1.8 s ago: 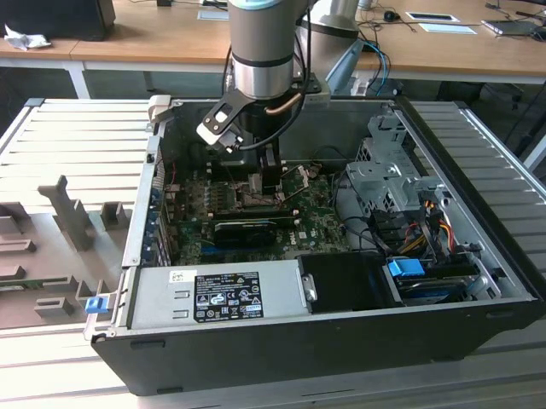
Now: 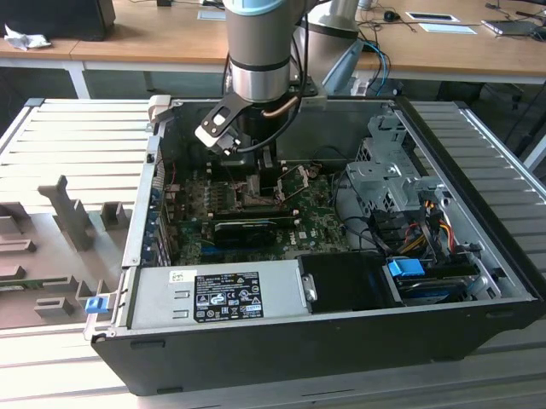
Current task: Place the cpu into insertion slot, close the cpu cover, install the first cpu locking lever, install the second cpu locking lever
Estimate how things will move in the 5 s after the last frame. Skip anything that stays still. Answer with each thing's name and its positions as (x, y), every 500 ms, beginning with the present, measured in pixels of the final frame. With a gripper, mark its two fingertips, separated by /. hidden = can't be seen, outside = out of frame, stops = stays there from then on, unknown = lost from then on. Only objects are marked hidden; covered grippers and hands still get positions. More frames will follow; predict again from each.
gripper: (270, 203)/(266, 184) (270, 202)/(266, 184) (269, 202)/(266, 184) (269, 203)/(265, 185) (269, 203)/(265, 185) (269, 202)/(265, 184) (265, 208)/(262, 190) stops

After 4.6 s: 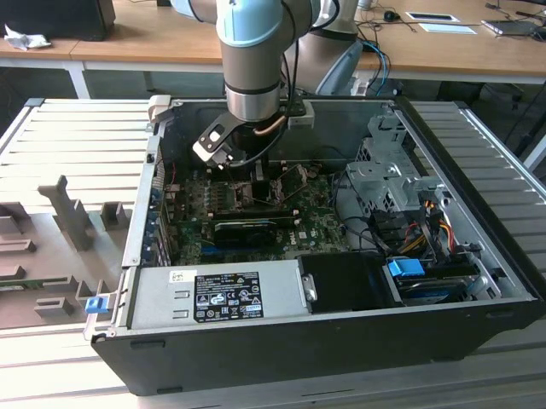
gripper: (263, 211)/(261, 194) (263, 212)/(261, 194) (264, 212)/(261, 191) (264, 210)/(261, 190) (263, 205)/(262, 195) (262, 199)/(262, 199) (262, 198)/(262, 198) (262, 197)/(262, 197) stops

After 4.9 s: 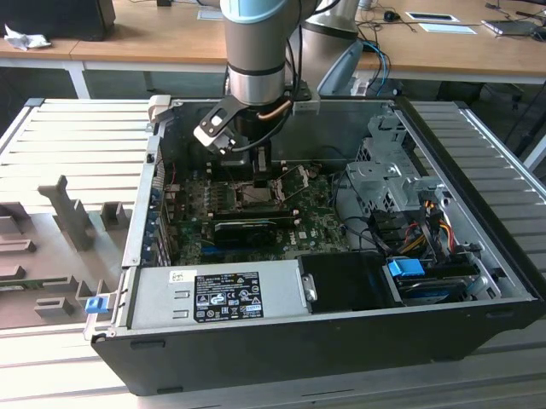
gripper: (264, 194)/(264, 194) (264, 194)/(264, 193) (264, 193)/(264, 193) (264, 193)/(264, 192) (264, 192)/(264, 192) (264, 191)/(264, 191) (264, 190)/(264, 189) (264, 188)/(264, 187) (264, 186)/(264, 185) stops

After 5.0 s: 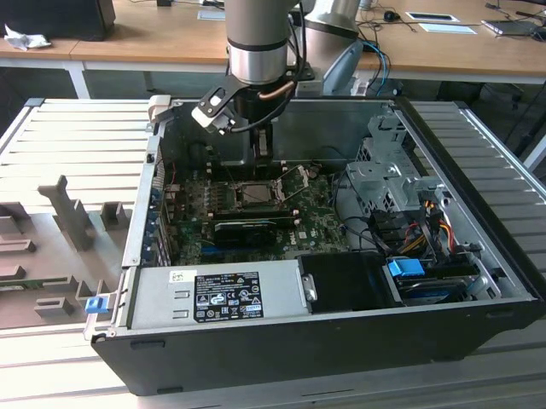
gripper: (264, 182)/(264, 182) (264, 179)/(264, 179) (265, 178)/(264, 178) (265, 178)/(265, 177) (265, 177)/(265, 177) (265, 176)/(265, 176) (265, 176)/(265, 175) (273, 175)/(273, 175) (278, 175)/(278, 174) (282, 175)/(282, 174) (286, 174)/(286, 174)

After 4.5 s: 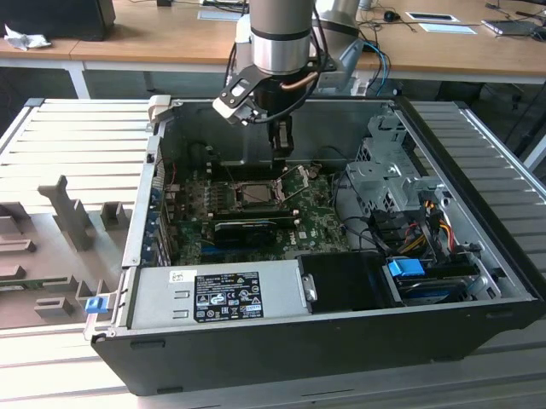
gripper: (282, 175)/(282, 174) (286, 174)/(286, 174) (298, 174)/(298, 174) (309, 175)/(309, 175) (318, 177)/(318, 176) (323, 179)/(323, 179) (322, 182)/(322, 182) (317, 183)/(317, 182) (316, 181)/(316, 181) (313, 182)/(313, 181) (311, 182)/(311, 181)

